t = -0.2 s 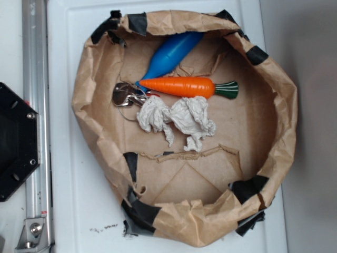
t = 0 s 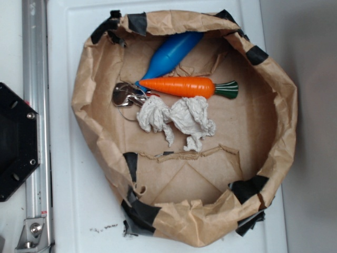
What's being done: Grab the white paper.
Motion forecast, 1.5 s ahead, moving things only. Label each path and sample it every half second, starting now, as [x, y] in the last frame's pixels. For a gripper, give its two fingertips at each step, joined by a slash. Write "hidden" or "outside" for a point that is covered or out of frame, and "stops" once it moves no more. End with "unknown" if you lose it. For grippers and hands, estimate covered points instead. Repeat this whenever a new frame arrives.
robot's right gripper: outside [40, 107]/[58, 186] [151, 107]/[183, 156] [186, 100]/[202, 143]

